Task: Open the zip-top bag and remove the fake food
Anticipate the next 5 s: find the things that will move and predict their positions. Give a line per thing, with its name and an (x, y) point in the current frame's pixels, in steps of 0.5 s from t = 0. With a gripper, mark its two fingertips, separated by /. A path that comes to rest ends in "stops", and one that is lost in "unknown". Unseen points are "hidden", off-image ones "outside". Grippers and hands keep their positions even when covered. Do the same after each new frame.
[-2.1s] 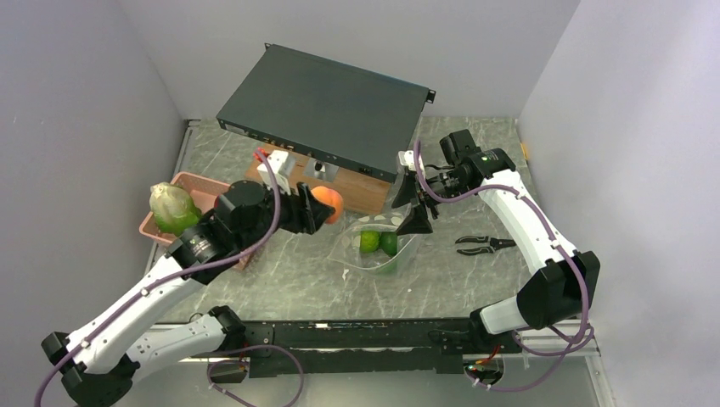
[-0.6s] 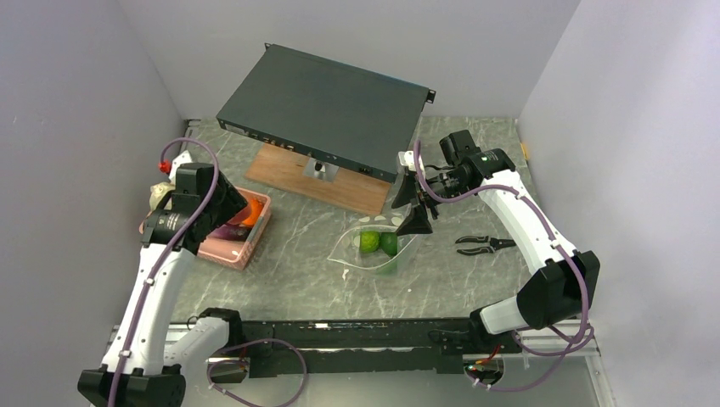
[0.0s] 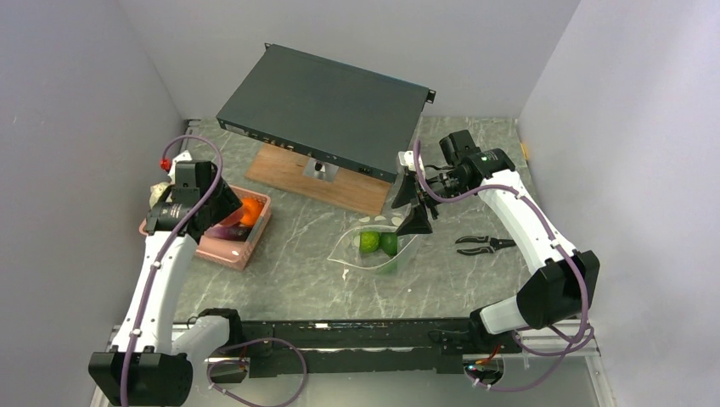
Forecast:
orange-red fake peach: (229, 214) (225, 214) (220, 215) (217, 218) (214, 220) (212, 220) hidden hidden (209, 219) stops
light green fake lime: (369, 242) (369, 242) (369, 242) (369, 242) (369, 242) (369, 242) (369, 242) (369, 242) (369, 243) (369, 249) (366, 259)
robot's left gripper: (214, 216)/(234, 203) (211, 217)/(231, 204) (204, 218)/(225, 206) (202, 218)/(223, 209) (194, 217)/(226, 209) (198, 208)/(232, 199) (232, 206)/(260, 197) (289, 208)/(309, 210) (330, 228)/(347, 234) (353, 232)/(367, 237) (370, 237)/(380, 241)
robot's right gripper: (396, 232)/(392, 208) (395, 232)/(391, 208) (395, 232)/(391, 208) (395, 232)/(391, 208) (395, 232)/(391, 208) (395, 232)/(391, 208) (395, 233)/(390, 209) (393, 235)/(391, 213) (391, 233)/(390, 212) (395, 238)/(396, 232) (389, 236)/(389, 236)

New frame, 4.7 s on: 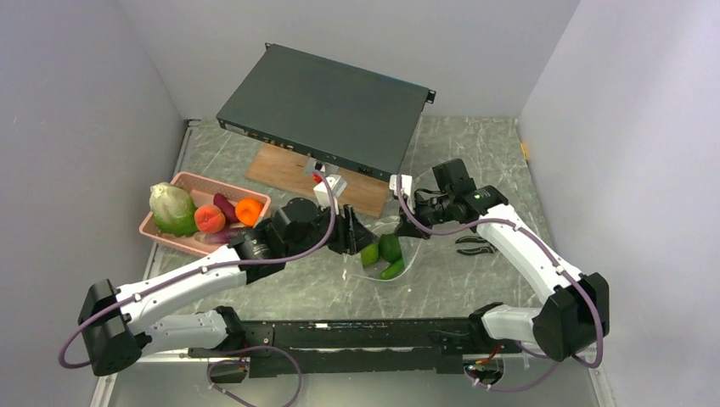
clear zip-top bag: (384, 252) (379, 258) (393, 257) (395, 263) (396, 265) (395, 265) (393, 266) (393, 265) (393, 262) (395, 258) (392, 245)
light green fake lime: (369, 254) (363, 264) (375, 261) (381, 256) (385, 257) hidden hidden hidden hidden hidden hidden
dark green fake avocado: (389, 247) (384, 256) (396, 254) (395, 259) (394, 263) (392, 263) hidden hidden hidden (395, 263) hidden
robot's left gripper: (365, 233)/(377, 237) (376, 233)/(386, 239) (387, 241)/(391, 243) (374, 242)/(380, 244) (369, 259)/(382, 265) (382, 267)/(391, 277) (382, 276)/(390, 288) (386, 270)/(396, 287) (388, 274)/(389, 275) (386, 266)/(387, 267) (385, 258)/(387, 260)
robot's right gripper: (394, 234)/(394, 233) (384, 239)/(384, 239) (397, 230)/(397, 230) (398, 243)/(398, 242) (388, 249)/(388, 249) (390, 247)/(390, 246) (393, 248)/(393, 248) (395, 247)/(395, 247) (398, 245)/(398, 245) (396, 249)/(397, 249) (395, 252)/(395, 252)

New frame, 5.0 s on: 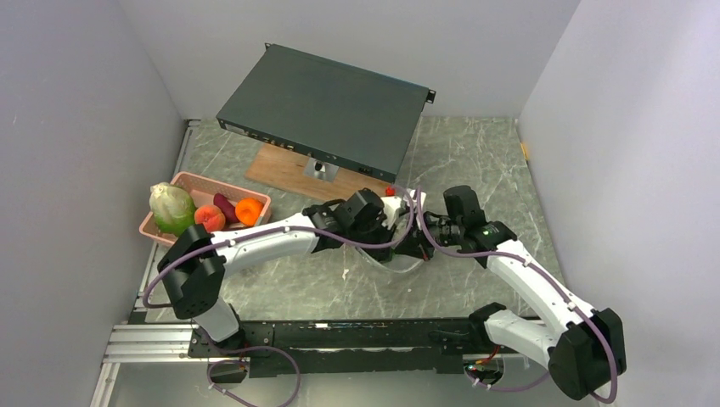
clear zip-top bag: (391, 244) (379, 242) (377, 245) (376, 244) (374, 245) (372, 250) (372, 253) (370, 261) (372, 263) (377, 263) (381, 263)
long green fake chili pepper: hidden hidden hidden hidden hidden hidden hidden (368, 266) (374, 266) (383, 266) (391, 265)
robot's left gripper: (387, 256)/(389, 258) (377, 263)/(379, 265) (380, 261)/(382, 262) (379, 262)/(382, 263) (378, 262)/(380, 263) (377, 251)/(379, 252) (374, 253)/(377, 253) (370, 265)/(372, 266) (366, 268)/(368, 269) (357, 275)/(359, 277) (365, 277)/(366, 280)
robot's right gripper: (394, 251)/(395, 250) (400, 259)/(401, 231) (410, 283)/(399, 247) (398, 266)/(388, 236) (386, 256)/(386, 255) (378, 288)/(378, 288) (389, 295)/(389, 295) (396, 276)/(396, 275) (397, 280)/(396, 274) (406, 282)/(398, 254) (397, 267)/(391, 238)

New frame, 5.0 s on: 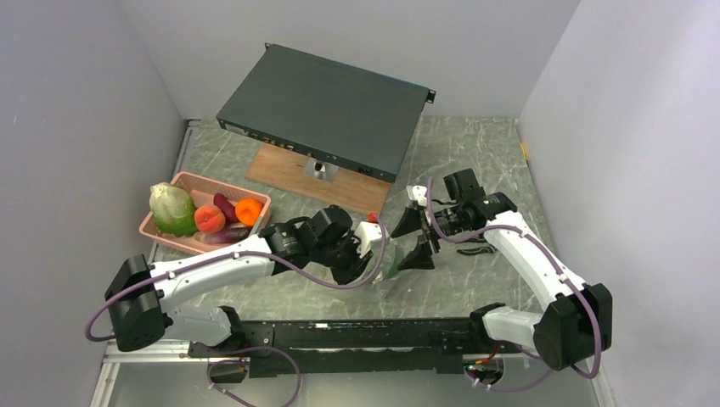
clear zip-top bag: (381, 263) (381, 263) (384, 261) (386, 256) (389, 251) (376, 240) stops
long green fake chili pepper: (391, 265) (390, 262) (389, 261) (371, 259) (352, 258) (311, 227) (269, 204) hidden hidden (232, 228) (228, 224)
robot's left gripper: (365, 277)/(366, 280) (359, 276)/(360, 278) (359, 272)/(360, 275) (349, 267)/(350, 270) (334, 268)/(335, 271) (290, 244)/(292, 246) (259, 228)/(262, 229) (234, 222)/(237, 222) (229, 223)/(233, 222) (221, 228)/(251, 221) (275, 219)/(296, 218)
robot's right gripper: (397, 267)/(391, 238) (405, 263)/(406, 235) (406, 259)/(407, 252) (415, 251)/(415, 250) (424, 246)/(425, 246) (427, 245)/(427, 245) (427, 244)/(428, 244) (427, 244)/(428, 244) (428, 245)/(428, 244) (428, 245)/(428, 244) (426, 250)/(426, 250)

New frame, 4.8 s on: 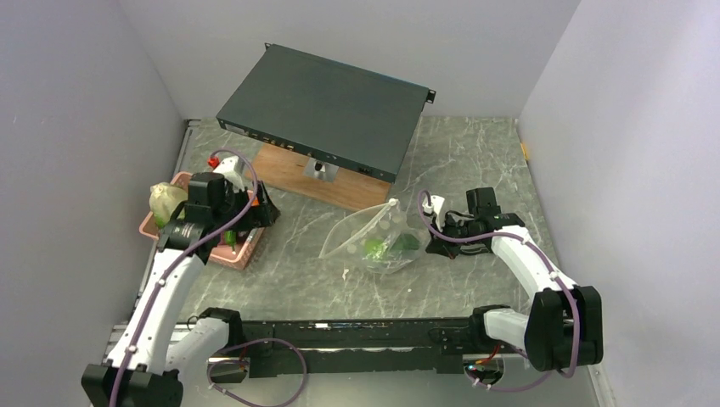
dark green fake avocado: (406, 244) (404, 246) (400, 248) (395, 249) (390, 251) (388, 254) stops
robot's left gripper: (250, 217)/(279, 212) (316, 231)/(330, 233) (342, 236)/(349, 237) (355, 245)/(363, 247) (354, 248)/(366, 251) (346, 254)/(366, 260) (350, 253)/(371, 259) (361, 254)/(371, 257) (355, 247)/(375, 253) (358, 241)/(381, 246) (362, 244)/(379, 248)
robot's right gripper: (426, 250)/(427, 249) (426, 251)/(426, 251) (425, 250)/(425, 250) (417, 255)/(417, 254) (411, 260)/(411, 260) (410, 261)/(410, 261) (410, 264)/(410, 264) (409, 267)/(409, 267) stops

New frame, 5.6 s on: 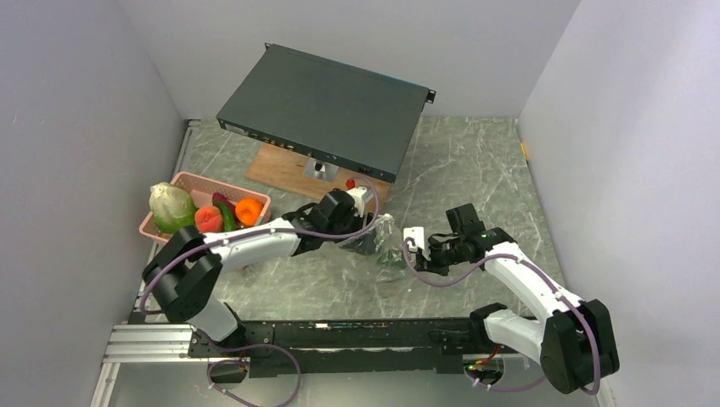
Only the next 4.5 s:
long green fake chili pepper: (227, 219) (227, 219) (227, 219) (227, 219) (227, 219) hidden (231, 229) stops
robot's left gripper: (362, 244)/(379, 249) (355, 245)/(372, 252) (344, 245)/(359, 256) (324, 239)/(340, 250) (298, 230)/(318, 238) (258, 222)/(281, 223) (231, 223)/(255, 220) (218, 211)/(241, 215) (212, 199)/(233, 206) (203, 195)/(236, 202)
robot's right gripper: (414, 269)/(414, 269) (418, 266)/(418, 266) (421, 264)/(421, 263) (422, 264)/(422, 263) stops

